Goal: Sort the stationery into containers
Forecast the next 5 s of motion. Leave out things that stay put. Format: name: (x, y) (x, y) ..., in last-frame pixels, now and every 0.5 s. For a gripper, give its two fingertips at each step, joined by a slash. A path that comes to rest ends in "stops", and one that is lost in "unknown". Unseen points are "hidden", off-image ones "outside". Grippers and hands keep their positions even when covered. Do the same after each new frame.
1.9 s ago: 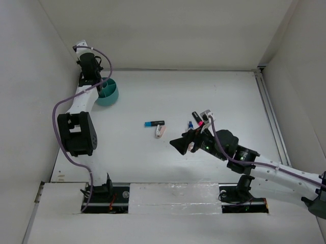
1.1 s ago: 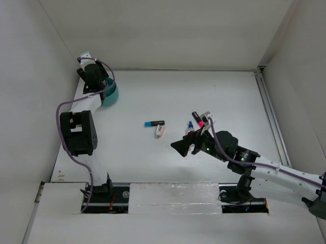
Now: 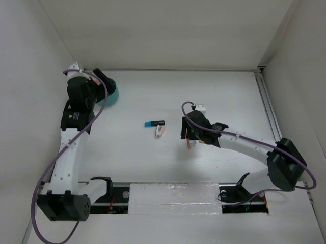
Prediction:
orange pen: (187, 139) (187, 139) (187, 139) (187, 139) (173, 130) (148, 115) (139, 123) (140, 119) (137, 118) (125, 105) (111, 77)
robot's left gripper: (95, 91)/(112, 80) (95, 109)/(113, 100) (97, 108)/(114, 100) (97, 108)/(115, 100) (112, 106)/(128, 101) (130, 109)/(141, 107) (132, 109)/(141, 108) (134, 109)/(139, 108) (137, 108)/(138, 108) (122, 97)/(123, 97) (102, 61)/(103, 60)
robot's right gripper: (182, 134)/(193, 134) (180, 140)/(191, 140) (181, 143)/(190, 142) (185, 143)/(186, 143) (177, 140)/(177, 140) (149, 118)/(149, 118) (140, 124)/(140, 124) (141, 121)/(141, 120) (134, 124)/(145, 120) (153, 125)/(169, 121) (174, 128)/(190, 125)

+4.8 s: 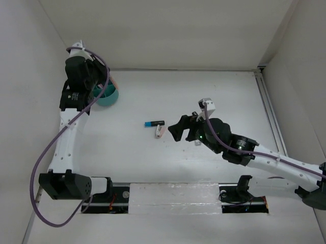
orange pen: (113, 80) (106, 70) (101, 69) hidden hidden hidden (100, 83) stops
robot's left gripper: (106, 68)/(107, 68) (99, 58)/(101, 57) (94, 58)/(95, 57) (96, 70)/(97, 70) (94, 72)/(96, 72) (90, 71)/(107, 64) (87, 56)/(103, 43) (95, 95)/(110, 84) (96, 113)/(113, 103) (98, 113)/(115, 104) (99, 113)/(116, 104)
robot's right gripper: (169, 127)/(185, 123) (181, 131)/(197, 128) (173, 139)/(189, 135) (173, 142)/(189, 138) (172, 141)/(188, 138) (173, 142)/(188, 138) (187, 125)/(204, 126) (198, 126)/(214, 130) (203, 128)/(214, 131) (196, 135)/(206, 136) (192, 134)/(199, 134)

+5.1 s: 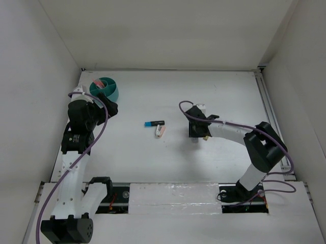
clear bottle with blue cap: (194, 131) (187, 129) (161, 122) (137, 121) (136, 121) (135, 120) (134, 119) (132, 117) (130, 115) (116, 92) (99, 54)
robot's left gripper: (99, 113)/(116, 104) (102, 112)/(119, 104) (126, 115)/(138, 111) (133, 114)/(141, 112) (136, 113)/(138, 113) (134, 113)/(136, 112) (133, 112)/(135, 111) (131, 110)/(133, 110) (128, 108)/(130, 108) (108, 80)/(111, 79) (94, 44)/(97, 43)
robot's right gripper: (192, 134)/(198, 134) (187, 133)/(193, 133) (158, 128)/(163, 126) (135, 125)/(140, 123) (135, 125)/(139, 123) (134, 126)/(138, 123) (132, 125)/(137, 123) (131, 125)/(135, 123) (128, 127)/(136, 121) (139, 127)/(152, 119) (155, 139)/(167, 131)

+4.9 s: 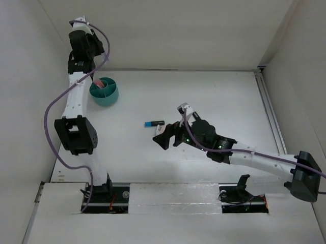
clear bottle with blue cap: (102, 52) (82, 61) (85, 70) (87, 73) (88, 74) (90, 75) (91, 78) (92, 82) (93, 86) stops
robot's left gripper: (96, 43)/(99, 42) (77, 52)/(79, 51) (78, 69)/(81, 68) (81, 64)/(83, 63) (83, 64)/(85, 64) (84, 66)/(87, 65) (86, 68)/(88, 67) (87, 71)/(90, 71) (87, 74)/(94, 72) (67, 57)/(84, 51) (72, 73)/(82, 58)
robot's right gripper: (153, 138)/(165, 130) (160, 151)/(170, 142) (160, 153)/(169, 144) (159, 155)/(168, 145) (159, 155)/(168, 145) (159, 155)/(168, 145) (159, 155)/(168, 145) (159, 155)/(169, 145) (159, 155)/(169, 145) (158, 152)/(170, 144) (161, 124)/(178, 122)

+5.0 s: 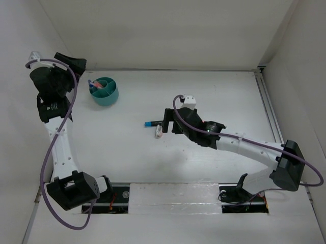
small tan eraser: hidden (206, 137) hidden hidden hidden hidden (149, 120) (139, 120) (131, 119) (128, 117) (128, 114)
robot's left gripper: (75, 75)/(85, 60) (109, 117)/(117, 105) (90, 109)/(105, 99) (91, 111)/(106, 101) (91, 111)/(106, 101) (93, 112)/(108, 101) (108, 110)/(122, 104) (117, 111)/(127, 107) (124, 112)/(130, 110) (127, 111)/(129, 110) (127, 111)/(128, 110)
robot's right gripper: (163, 123)/(180, 123) (202, 127)/(217, 133) (203, 137)/(216, 142) (202, 136)/(211, 140) (204, 136)/(208, 138) (204, 136)/(207, 138) (162, 127)/(165, 126) (137, 123)/(139, 122) (130, 121)/(132, 119) (127, 120)/(129, 118) (127, 115)/(130, 113)

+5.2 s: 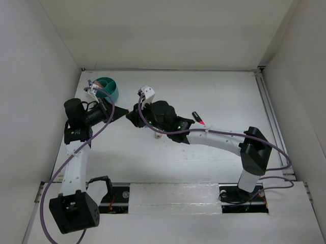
small tan eraser: (128, 113) (124, 113) (107, 87) hidden (106, 72) (107, 76) (108, 80) (109, 82) hidden hidden hidden
robot's left gripper: (127, 110)/(128, 110) (123, 110)/(123, 109) (105, 84)/(106, 83) (105, 56)/(106, 55) (103, 69)/(104, 68) (105, 74)/(106, 74) (106, 77)/(107, 76) (105, 77)/(108, 75) (98, 68)/(112, 58) (90, 75)/(106, 63) (91, 115)/(108, 104)
robot's right gripper: (127, 114)/(130, 112) (125, 116)/(135, 110) (139, 120)/(150, 114) (137, 136)/(149, 130) (138, 143)/(150, 137) (141, 149)/(153, 143) (144, 148)/(156, 141) (145, 148)/(156, 142) (144, 147)/(159, 140) (156, 125)/(174, 126) (194, 108)/(210, 112)

